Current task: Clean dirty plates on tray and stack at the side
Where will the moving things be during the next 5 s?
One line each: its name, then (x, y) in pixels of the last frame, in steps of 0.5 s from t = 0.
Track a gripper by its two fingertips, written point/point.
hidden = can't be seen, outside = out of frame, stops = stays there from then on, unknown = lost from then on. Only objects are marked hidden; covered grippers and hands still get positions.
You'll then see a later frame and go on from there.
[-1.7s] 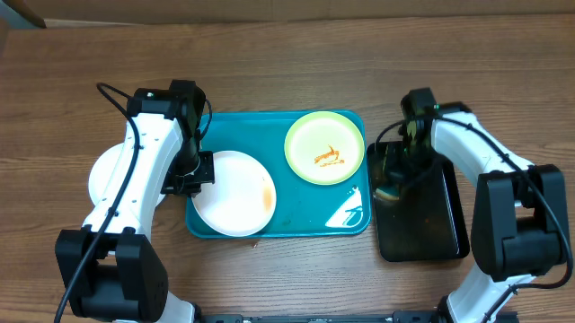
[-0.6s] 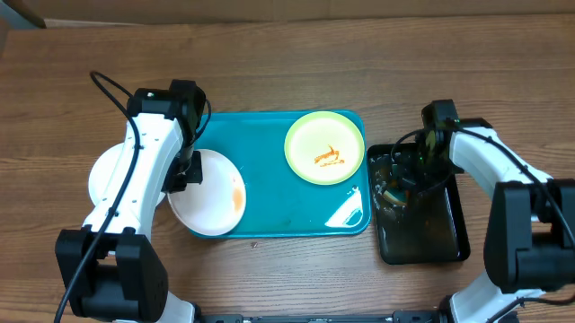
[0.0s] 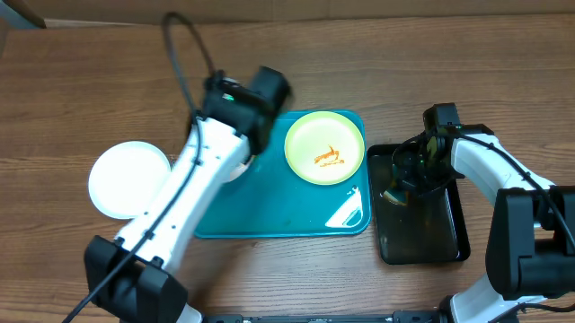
white plate with orange stain: (225, 149) (225, 141) (225, 133) (163, 146) (133, 159) (129, 172) (127, 179) stops
yellow plate: (324, 148) (324, 148) (324, 148) (324, 148) (324, 148) (324, 148) (324, 148) (324, 148) (318, 154) (307, 165) (300, 170)
robot's left gripper: (197, 133)/(197, 133) (212, 121)/(212, 121) (201, 128)/(201, 128) (122, 172)/(123, 172) (85, 185)/(85, 185) (85, 202)/(103, 185) (121, 179)/(145, 159) (239, 120)/(274, 122) (279, 139)/(306, 145) (273, 160)/(274, 160) (255, 171)/(257, 171)
robot's right gripper: (405, 189)/(405, 190) (405, 190)/(405, 190) (403, 190)/(403, 190) (401, 191)/(401, 191) (401, 192)/(401, 192) (401, 192)/(401, 192) (401, 193)/(401, 193) (400, 193)/(400, 193) (400, 193)/(401, 193) (400, 193)/(400, 193) (404, 201)/(404, 201)

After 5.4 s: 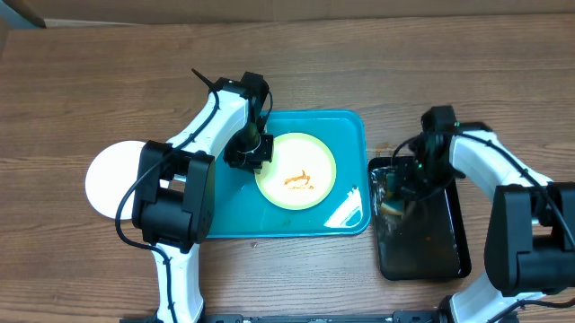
yellow plate: (296, 171) (296, 171) (296, 171) (296, 171) (298, 172) (301, 173) (304, 175) (308, 177) stops
green and yellow sponge: (393, 195) (387, 171) (394, 168) (393, 187) (371, 168) (343, 161) (319, 173) (304, 184) (324, 183) (333, 175) (333, 170)
black water tray: (420, 218) (412, 192) stops
robot's left gripper: (256, 172)/(258, 172) (257, 172)/(259, 172) (256, 173)/(259, 173) (256, 173)/(259, 173) (259, 173)/(259, 173) (264, 174)/(264, 174) (268, 176)/(268, 176) stops
robot's right gripper: (401, 197)/(401, 197) (394, 173)/(394, 173) (400, 168)/(400, 168) (397, 194)/(397, 194) (392, 155)/(392, 155) (314, 162)/(314, 162) (303, 171)/(303, 171) (307, 187)/(307, 187) (336, 179)/(336, 179) (338, 167)/(338, 167) (336, 174)/(336, 174)

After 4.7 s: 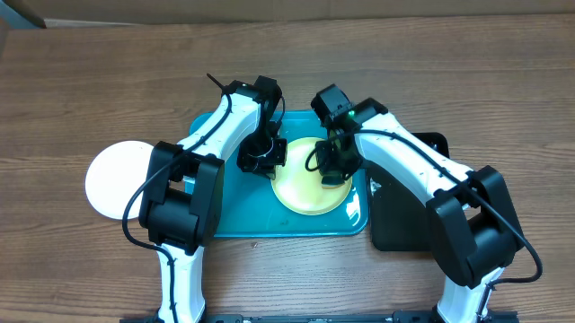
yellow plate: (311, 176) (309, 176) (308, 177) (306, 178) (305, 177) (294, 167) (267, 143) (241, 118) (257, 114) stops
green and yellow sponge: (333, 170) (333, 170) (332, 170) (330, 172) (333, 172) (382, 160) (390, 172) (398, 185) (398, 181) (395, 180) (397, 169)
robot's left gripper: (272, 177)/(272, 177) (268, 177)/(268, 177) (268, 177)/(269, 177) (268, 178)/(268, 178) (269, 178)/(269, 178) (252, 163)/(252, 163) (222, 136)/(222, 136) (213, 121)/(213, 121) (233, 117)/(233, 117) stops
robot's right gripper: (338, 170)/(338, 170) (330, 175)/(330, 175) (329, 155)/(329, 155) (333, 175)/(333, 175) (325, 174)/(325, 174) (403, 158)/(403, 158) (405, 181)/(407, 181) (404, 185)/(406, 186) (404, 187)/(404, 187) (401, 175)/(401, 175) (405, 173)/(405, 173)

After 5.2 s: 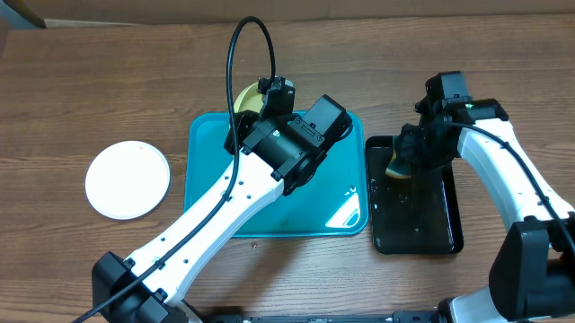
yellow plate: (261, 113) (235, 153) (211, 150) (186, 151) (155, 157) (132, 168) (123, 179) stops
green and yellow sponge: (400, 160) (394, 188) (391, 173) (394, 170) stops
black water tray: (414, 195) (414, 194) (411, 176) (410, 171) stops
robot's left gripper: (231, 119)/(231, 119) (200, 131)/(200, 131) (163, 149)/(163, 149) (140, 157)/(140, 157) (109, 166)/(109, 166) (79, 178)/(79, 177) (78, 202)/(97, 185) (111, 186)/(134, 168) (177, 183)/(219, 172) (176, 207)/(220, 198) (158, 202)/(209, 202)
robot's right gripper: (407, 160)/(407, 160) (401, 187)/(401, 187) (397, 165)/(397, 165) (394, 173)/(410, 177) (395, 180)/(417, 185) (396, 183)/(418, 188) (396, 185)/(419, 190) (395, 172)/(423, 179) (385, 162)/(418, 166) (388, 163)/(433, 167) (421, 178)/(471, 183)

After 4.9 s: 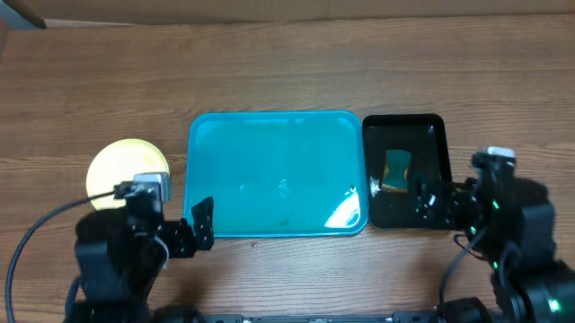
robot's left gripper: (159, 200)/(210, 199) (160, 210)/(211, 209) (160, 210)/(211, 209) (160, 210)/(210, 209) (160, 210)/(210, 209) (160, 210)/(210, 209) (160, 210)/(210, 209) (160, 210)/(210, 209) (156, 215)/(207, 213) (167, 205)/(215, 207) (173, 181)/(221, 186)
robot's right gripper: (418, 177)/(468, 182) (422, 179)/(472, 185) (435, 179)/(488, 186) (458, 175)/(509, 182) (445, 170)/(493, 171) (424, 180)/(468, 182) stops

